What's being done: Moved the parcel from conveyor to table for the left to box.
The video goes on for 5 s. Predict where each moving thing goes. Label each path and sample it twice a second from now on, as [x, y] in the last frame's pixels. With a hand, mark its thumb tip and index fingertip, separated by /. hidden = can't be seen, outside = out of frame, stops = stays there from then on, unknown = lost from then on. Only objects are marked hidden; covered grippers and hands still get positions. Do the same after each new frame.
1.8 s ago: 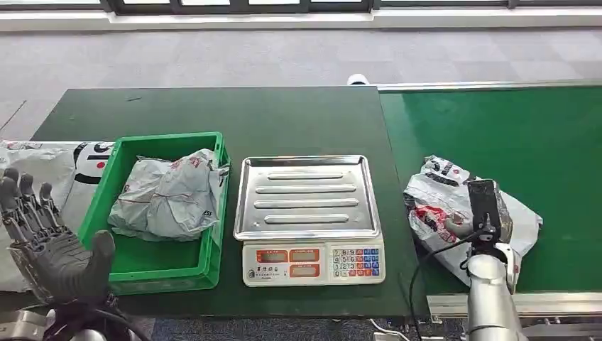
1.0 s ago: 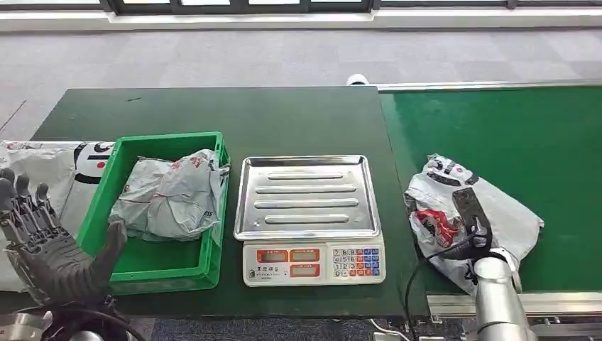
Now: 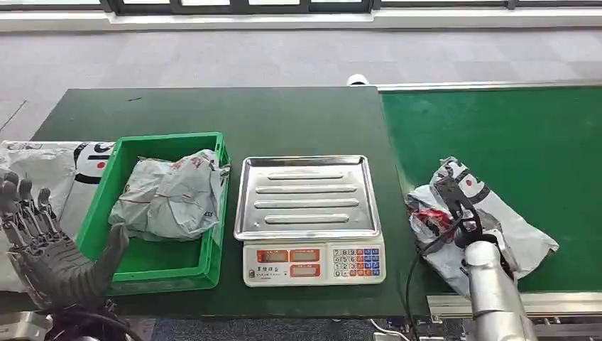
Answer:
white plastic parcel with red and black print: [477, 229] [493, 176] [455, 134] [343, 152] [314, 185] [314, 190] [314, 195] stops
left robot hand: [119, 226]/[26, 182] [110, 234]/[11, 191] [108, 229]/[6, 187] [121, 219]/[26, 170] [138, 215]/[45, 168] [140, 214]/[49, 167] [142, 214]/[54, 166] [144, 212]/[56, 165] [202, 205]/[137, 135] [312, 215]/[283, 129] [344, 228]/[337, 161]
right robot hand: [440, 229]/[439, 184] [485, 190]/[497, 164] [442, 165]/[449, 138] [339, 179]/[340, 148] [306, 196]/[312, 166] [291, 213]/[290, 161] [276, 230]/[268, 156] [280, 224]/[286, 148] [360, 154]/[441, 121] [383, 155]/[544, 150] [373, 155]/[538, 146]

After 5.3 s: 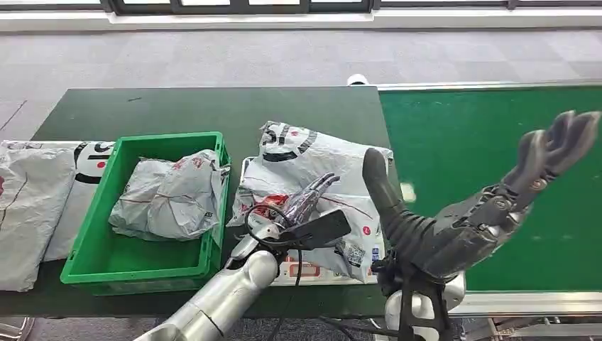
white plastic parcel with red and black print: [313, 198] [317, 197] [316, 187] [300, 153] [267, 130] [227, 125] [190, 125] [166, 146] [148, 164] [148, 168] [147, 172]
left robot hand: [340, 241]/[337, 177] [338, 238]/[334, 200] [334, 210]/[327, 186] [299, 169]/[280, 146] [251, 161]/[220, 132] [210, 172]/[166, 137] [174, 180]/[123, 142] [162, 173]/[125, 148] [152, 167]/[127, 153] [154, 168]/[129, 153] [157, 172]/[126, 151]
right robot hand: [373, 152]/[532, 135] [366, 150]/[515, 125] [362, 154]/[501, 129] [361, 160]/[494, 139] [358, 164]/[485, 146] [353, 170]/[473, 153] [351, 175]/[462, 159] [353, 181]/[457, 165] [356, 186]/[453, 169] [359, 186]/[458, 169] [361, 184]/[462, 167]

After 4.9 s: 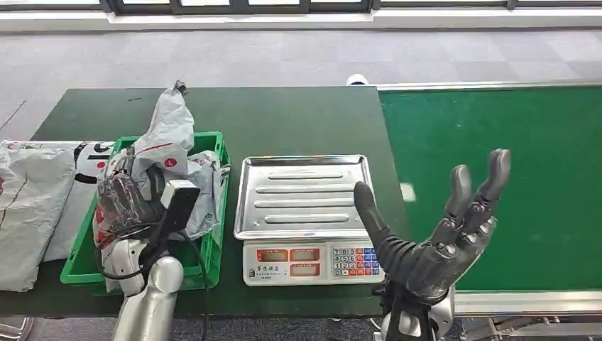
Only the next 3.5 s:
left robot hand: [155, 170]/[131, 153] [165, 184]/[108, 144] [170, 192]/[115, 141] [175, 201]/[121, 137] [175, 207]/[95, 142] [162, 232]/[56, 162] [165, 246]/[58, 171] [173, 256]/[71, 175]
right robot hand: [361, 186]/[461, 169] [362, 177]/[467, 159] [363, 178]/[469, 157] [365, 180]/[472, 155] [367, 182]/[473, 157] [355, 189]/[457, 140] [353, 198]/[451, 142] [356, 205]/[449, 149]

